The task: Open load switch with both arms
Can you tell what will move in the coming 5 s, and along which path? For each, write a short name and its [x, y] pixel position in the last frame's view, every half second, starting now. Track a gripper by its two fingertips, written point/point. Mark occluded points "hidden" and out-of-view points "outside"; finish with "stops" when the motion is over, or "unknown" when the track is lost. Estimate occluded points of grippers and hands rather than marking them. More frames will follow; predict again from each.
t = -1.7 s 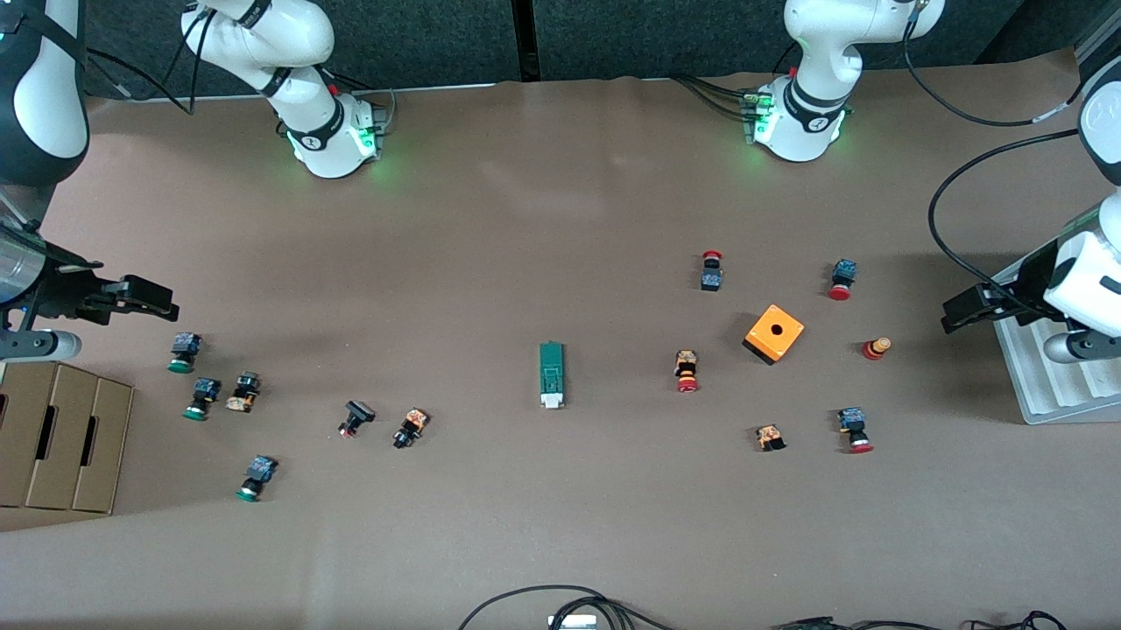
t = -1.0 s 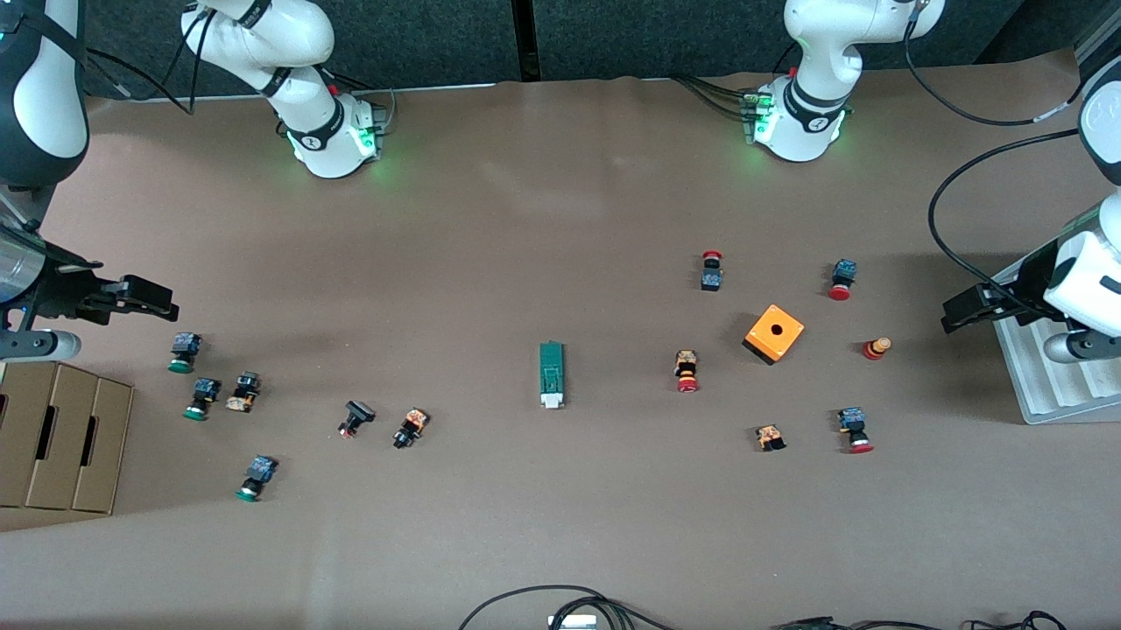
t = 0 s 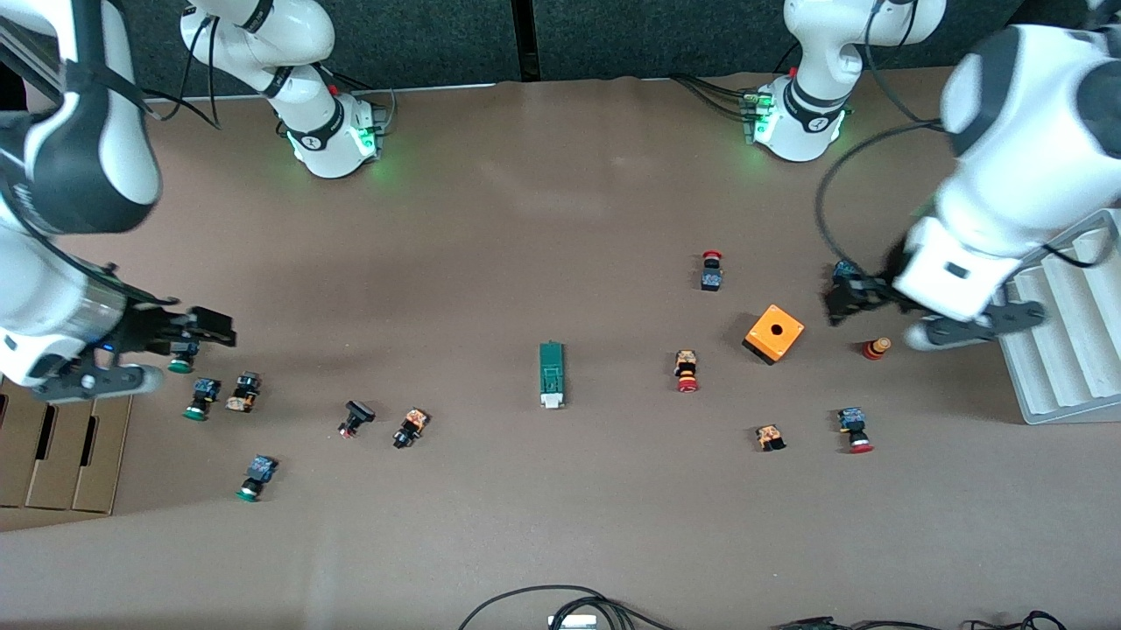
robot's left gripper: [833, 321]/[897, 309] [724, 321]/[784, 300] [617, 332]/[672, 310] [548, 355]/[598, 341] [539, 370]/[586, 359] [534, 370]/[579, 363] [530, 365]/[573, 359] [526, 356]/[567, 352] [533, 361]/[572, 357] stops
robot's right gripper: [171, 349]/[231, 341] [187, 362]/[246, 353] [185, 370]/[243, 358] [171, 393]/[221, 354] [180, 413]/[216, 363] [180, 422]/[212, 369] [184, 420]/[212, 372] [181, 424]/[213, 370] [223, 440]/[249, 391] [267, 453]/[289, 407] [353, 457]/[367, 411]

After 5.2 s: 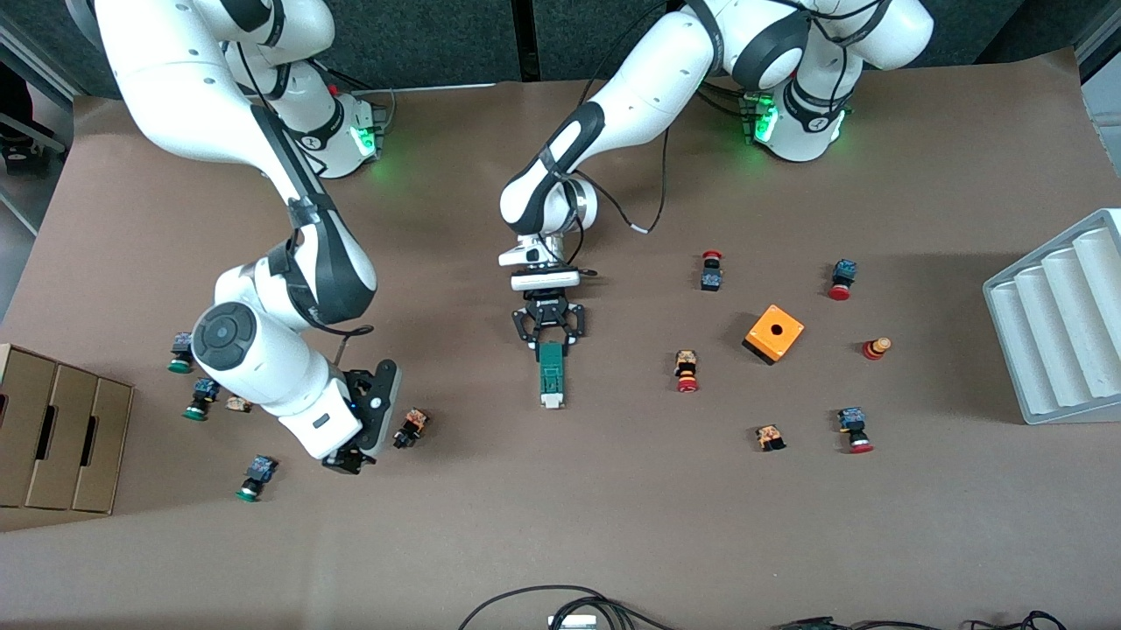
robot's right gripper: [369, 460]/[382, 415] [436, 444]/[443, 404] [472, 436]/[476, 398] [515, 422]/[520, 385] [525, 427]/[529, 391] [540, 422]/[544, 386] [546, 418]/[550, 384] stops

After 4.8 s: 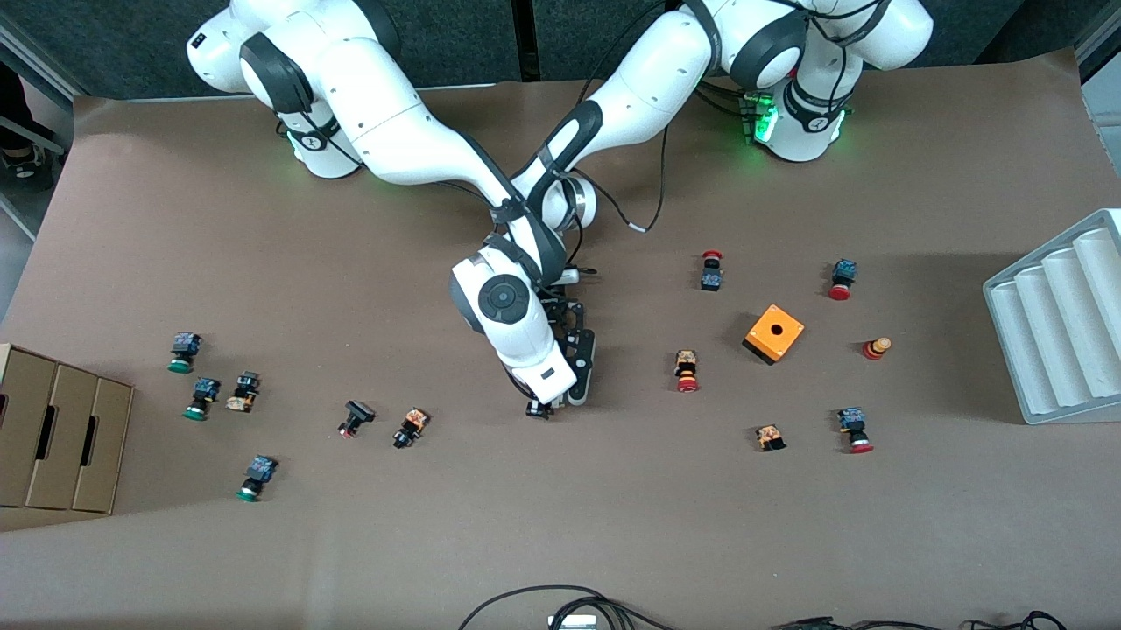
robot's right gripper: [549, 411]/[554, 385] [549, 411]/[555, 385] [549, 411]/[556, 385] [551, 410]/[559, 384] [552, 409]/[559, 383] [552, 407]/[559, 381] [552, 403]/[559, 377] [560, 392]/[567, 365] stops

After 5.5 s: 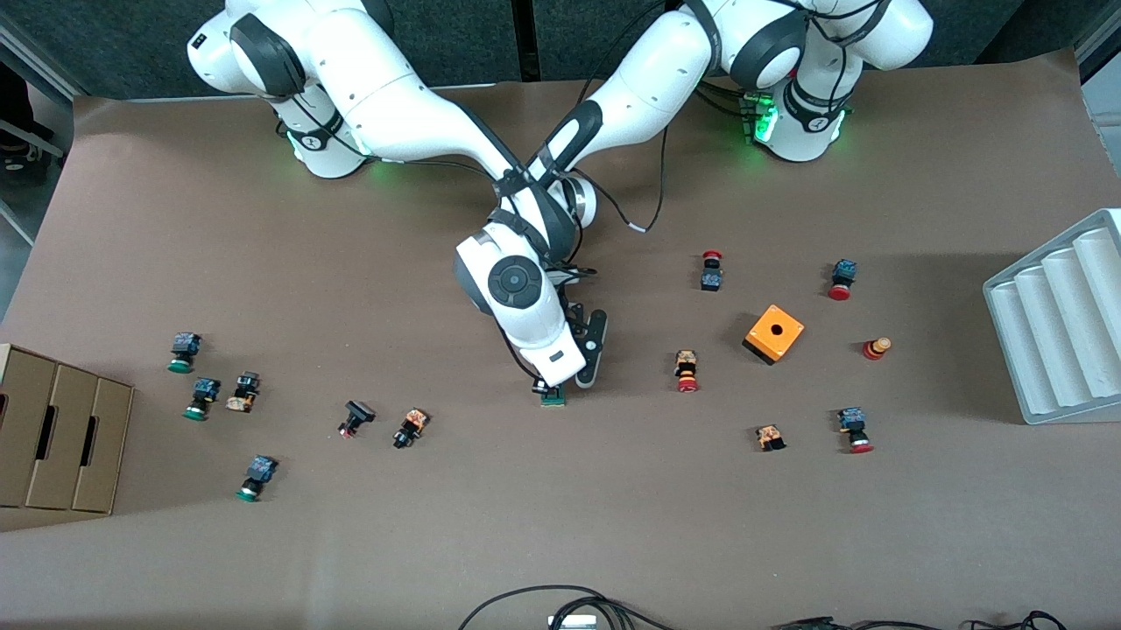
robot's right gripper: [555, 384]/[561, 360] [553, 381]/[559, 356] [551, 378]/[558, 354] [550, 375]/[556, 353] [552, 369]/[560, 347] [553, 364]/[561, 343] stops

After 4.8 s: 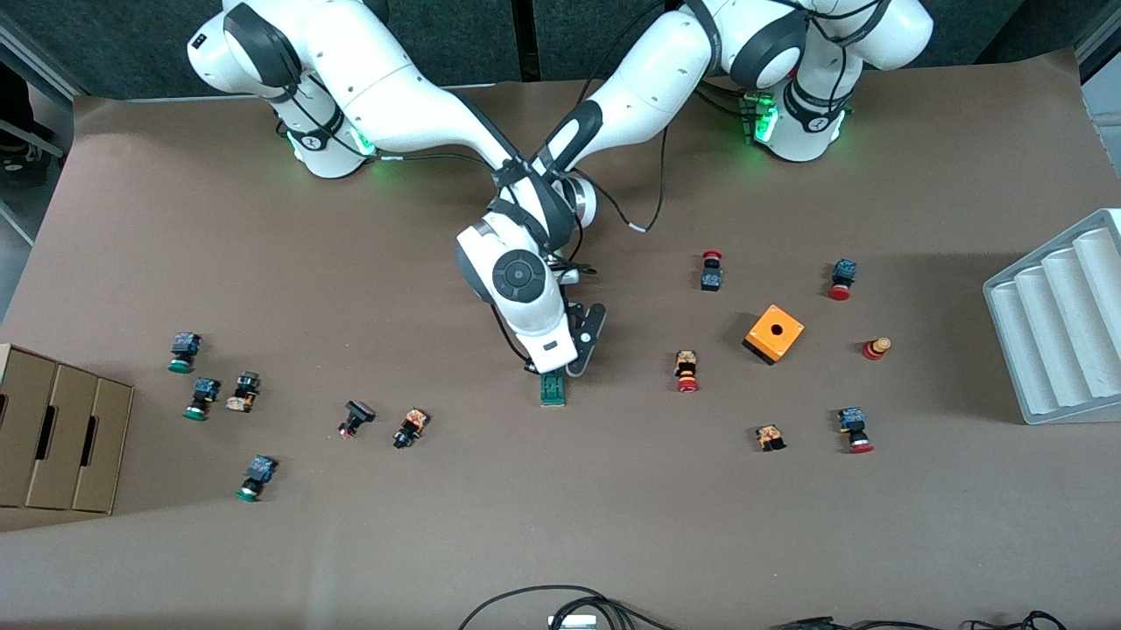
robot's left gripper: [540, 362]/[564, 359] [540, 362]/[564, 359] [540, 362]/[564, 359] [540, 362]/[564, 359] [528, 358]/[571, 354] [530, 356]/[573, 348] [521, 348]/[565, 339] [525, 340]/[567, 335] [537, 340]/[577, 339] [564, 344]/[609, 355] [624, 348]/[675, 373]
robot's right gripper: [548, 361]/[557, 340] [548, 361]/[557, 340] [548, 361]/[557, 340] [547, 368]/[563, 331] [532, 367]/[560, 324] [496, 365]/[539, 328] [438, 368]/[490, 344] [323, 391]/[378, 378] [196, 405]/[252, 406] [135, 390]/[194, 393] [110, 382]/[171, 385]

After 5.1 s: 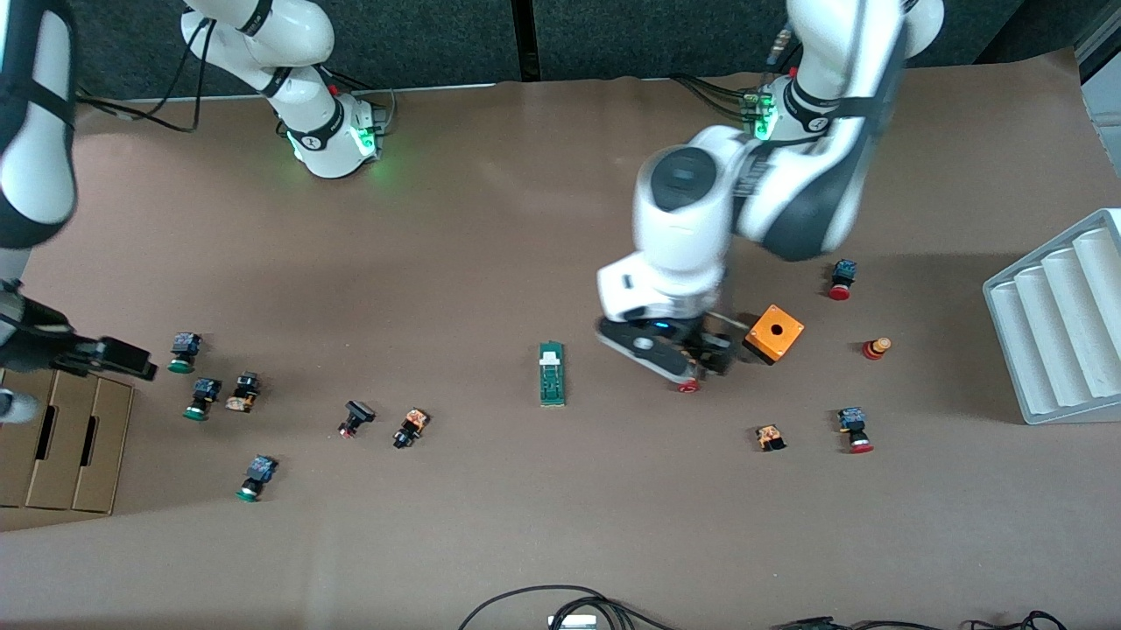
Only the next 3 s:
robot's left gripper: [649, 347]/[702, 375] [771, 336]/[834, 361] [891, 322]/[963, 332] [886, 307]/[957, 310] [895, 293]/[963, 293] [903, 280]/[971, 279] [920, 282]/[987, 278]
robot's right gripper: [92, 371]/[153, 375] [109, 326]/[170, 328] [126, 324]/[186, 324] stops

